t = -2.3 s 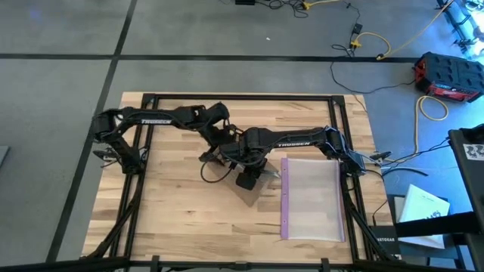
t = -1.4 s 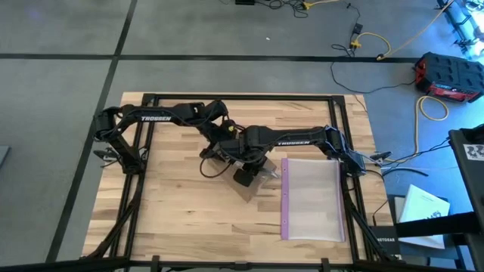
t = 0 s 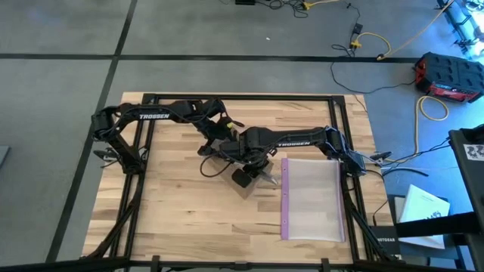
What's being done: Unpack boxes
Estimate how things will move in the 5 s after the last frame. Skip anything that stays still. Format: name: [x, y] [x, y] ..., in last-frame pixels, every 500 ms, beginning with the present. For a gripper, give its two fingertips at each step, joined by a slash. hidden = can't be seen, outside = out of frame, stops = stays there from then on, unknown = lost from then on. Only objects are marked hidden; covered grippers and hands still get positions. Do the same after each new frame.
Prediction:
taped cardboard box: [238, 162] [236, 155] [235, 153] [234, 152] [236, 152] [237, 153] [239, 161] [240, 164] stops
gray utility knife: [256, 171] [256, 169] [256, 168] [255, 168] [256, 168] [257, 168] [259, 170] [262, 175] [262, 177] stops
robot's left gripper: [230, 141]/[221, 156] [227, 133]/[220, 148] [226, 131]/[219, 146] [226, 130]/[218, 145] [225, 129]/[219, 144] [227, 131]/[220, 146] [233, 144]/[225, 160] stops
robot's right gripper: [256, 176]/[257, 174] [255, 174]/[257, 172] [255, 174]/[257, 172] [255, 173]/[257, 171] [256, 172]/[258, 170] [256, 168]/[258, 166] [256, 174]/[258, 172] [262, 181]/[265, 180] stops

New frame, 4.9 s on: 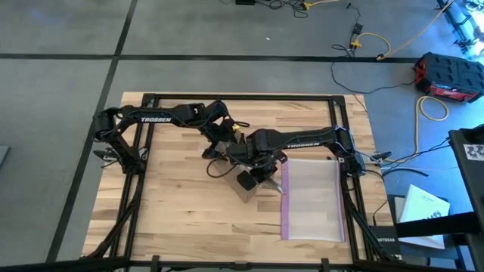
gray utility knife: [262, 179] [263, 180] [264, 182] [265, 183] [265, 181] [265, 180] [265, 180] [265, 180] [267, 183] [268, 185] [270, 188]
robot's right gripper: [263, 182]/[265, 180] [264, 183]/[266, 181] [264, 183]/[266, 181] [262, 184]/[264, 182] [262, 183]/[264, 181] [262, 185]/[264, 183] [262, 184]/[264, 182] [262, 183]/[264, 181] [266, 188]/[269, 186] [267, 190]/[269, 188] [267, 192]/[269, 190]

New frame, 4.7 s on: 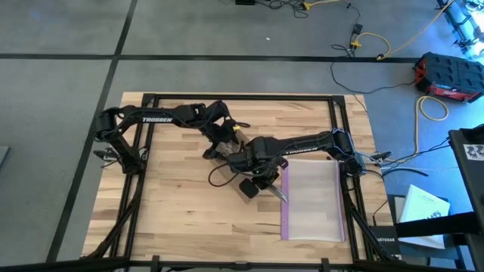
gray utility knife: [269, 187] [270, 189] [271, 191] [272, 192] [272, 193] [273, 195] stops
robot's right gripper: [266, 190]/[269, 188] [267, 193]/[269, 191] [268, 194]/[270, 192] [268, 195]/[270, 193] [268, 195]/[270, 193] [268, 195]/[270, 193] [269, 200]/[271, 198] stops

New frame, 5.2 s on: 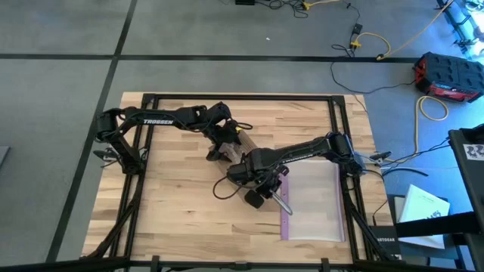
gray utility knife: [275, 197] [277, 196] [278, 196] [289, 191] [301, 187] [312, 182] [315, 185] [318, 187] stops
robot's left gripper: [240, 147]/[231, 163] [240, 146]/[232, 162] [240, 146]/[232, 162] [239, 146]/[231, 162] [242, 148]/[237, 166] [250, 151]/[249, 169] [258, 161]/[258, 180] [269, 150]/[268, 173] [240, 127]/[240, 151] [223, 140]/[225, 156] [223, 146]/[225, 163]
robot's right gripper: [271, 196]/[273, 194] [269, 191]/[271, 189] [275, 197]/[277, 195] [283, 197]/[286, 195] [297, 188]/[300, 187] [307, 183]/[313, 180] [303, 180]/[311, 174] [299, 175]/[306, 167] [283, 176]/[291, 168] [281, 181]/[288, 172] [281, 181]/[288, 172]

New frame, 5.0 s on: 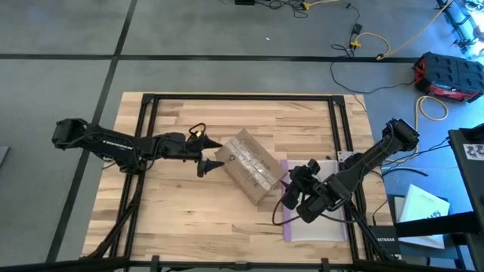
taped cardboard box: [251, 167] [251, 167] [251, 167] [248, 163] [243, 157] [239, 152] [241, 151] [246, 145] [248, 142] [249, 147] [250, 148]
robot's left gripper: [223, 146]/[225, 163] [224, 139]/[225, 158] [224, 146]/[224, 152] [223, 155]/[223, 155] [221, 153]/[221, 153] [207, 136]/[207, 136] [207, 156]/[207, 156] [221, 165]/[221, 165] [221, 164]/[221, 164] [223, 158]/[223, 158] [226, 124]/[226, 124]
robot's right gripper: [281, 181]/[288, 172] [271, 191]/[278, 185] [284, 190]/[284, 190] [282, 188]/[282, 188] [278, 146]/[278, 146] [254, 167]/[254, 167] [269, 176]/[269, 176] [279, 143]/[279, 143] [283, 136]/[283, 136] [270, 156]/[270, 156] [271, 176]/[271, 176]

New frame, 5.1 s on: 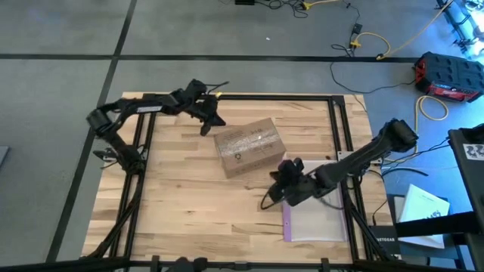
taped cardboard box: [250, 148] [248, 158] [247, 157] [248, 157] [250, 157] [250, 156] [247, 159] [242, 162] [243, 163] [246, 163] [248, 164]
robot's left gripper: [226, 126]/[226, 126] [220, 158]/[220, 158] [215, 181]/[215, 181] [234, 141]/[234, 141] [245, 120]/[244, 126] [247, 115]/[243, 130] [244, 125]/[239, 137] [230, 137]/[225, 147] [222, 145]/[217, 153] [217, 151]/[211, 157] [219, 136]/[215, 144]
robot's right gripper: [270, 175]/[270, 175] [271, 161]/[271, 161] [275, 140]/[275, 140] [260, 173]/[260, 173] [255, 198]/[257, 192] [255, 204]/[263, 189] [258, 190]/[268, 177] [261, 182]/[272, 169] [270, 174]/[282, 162] [278, 167]/[291, 157] [294, 167]/[306, 159]

